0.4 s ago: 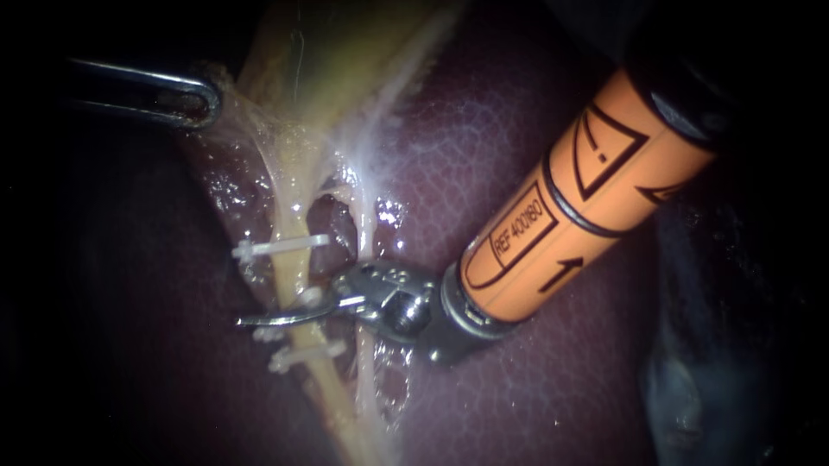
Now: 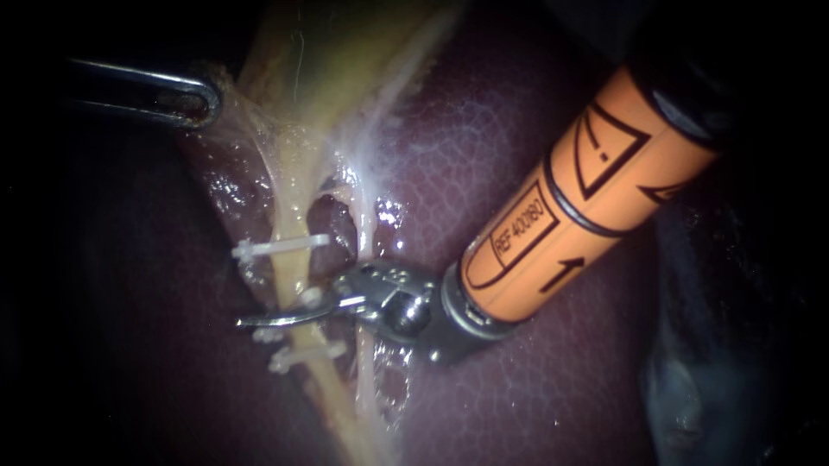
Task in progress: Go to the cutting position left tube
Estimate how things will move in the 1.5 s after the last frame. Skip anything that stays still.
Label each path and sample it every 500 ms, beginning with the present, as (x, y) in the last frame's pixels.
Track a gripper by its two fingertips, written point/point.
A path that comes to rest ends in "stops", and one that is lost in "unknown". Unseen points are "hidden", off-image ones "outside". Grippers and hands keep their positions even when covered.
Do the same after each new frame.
yellowish tube with white clips: (299, 298) (316, 293) (308, 294) (300, 295)
right gripper: (236, 322)/(276, 304) (275, 315)/(295, 278) (259, 319)/(259, 276) (243, 323)/(223, 273)

